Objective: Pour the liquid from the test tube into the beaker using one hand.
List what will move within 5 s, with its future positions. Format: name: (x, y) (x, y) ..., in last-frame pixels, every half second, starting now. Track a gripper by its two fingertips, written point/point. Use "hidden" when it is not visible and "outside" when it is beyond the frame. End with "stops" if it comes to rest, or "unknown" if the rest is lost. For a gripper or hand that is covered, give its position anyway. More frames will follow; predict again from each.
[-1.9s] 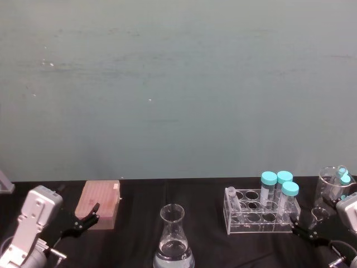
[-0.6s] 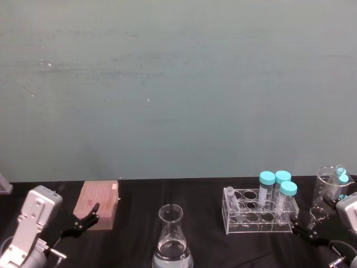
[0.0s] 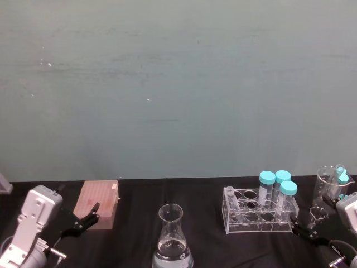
right gripper: (291, 216)/(324, 197) (291, 216)/(324, 197) (277, 212)/(308, 189) (248, 204)/(276, 177) (228, 201)/(253, 174) (220, 200)/(244, 173) (218, 201)/(241, 175) (218, 204)/(241, 178) (220, 202)/(239, 181) (224, 197)/(236, 185) (226, 194)/(234, 188)

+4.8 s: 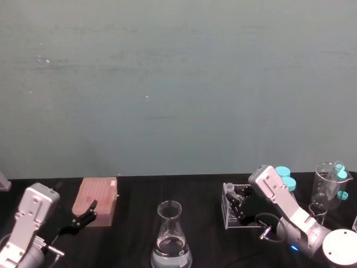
clear uncapped test tube: (234, 200) (234, 200) (235, 200) (236, 197) (237, 185) (228, 173) (214, 176) (207, 181) (200, 184) (196, 185) (194, 185)
right gripper: (226, 194)/(234, 188) (226, 194)/(234, 188) (227, 194)/(235, 188) (229, 191)/(237, 185) (228, 177)/(237, 171) (218, 166)/(226, 158) (203, 174)/(210, 164) (196, 184)/(200, 173) (191, 189)/(193, 179) (188, 193)/(188, 183) (187, 193)/(187, 184)

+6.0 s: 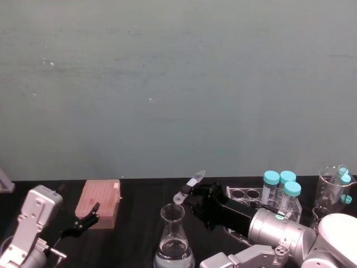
clear uncapped test tube: (190, 186) (188, 184) (186, 182) (185, 180) (185, 179) (184, 178) (184, 178) (197, 177) (217, 178) (238, 179) (244, 184)
right gripper: (184, 193)/(185, 187) (181, 192)/(183, 186) (179, 190)/(181, 185) (178, 189)/(180, 183) (177, 187)/(179, 182) (176, 187)/(178, 182) (176, 186)/(179, 180) (189, 182)/(193, 176) (210, 176)/(215, 170) (230, 171)/(238, 164) (237, 175)/(246, 169)

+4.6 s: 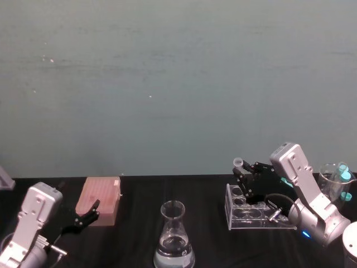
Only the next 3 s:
clear uncapped test tube: (242, 179) (244, 185) (243, 186) (242, 189) (241, 192) (239, 197) (238, 200)
right gripper: (234, 170)/(243, 162) (238, 176)/(247, 170) (238, 178)/(247, 173) (237, 182)/(245, 177) (235, 185)/(245, 181) (234, 185)/(247, 179) (233, 185)/(248, 178)

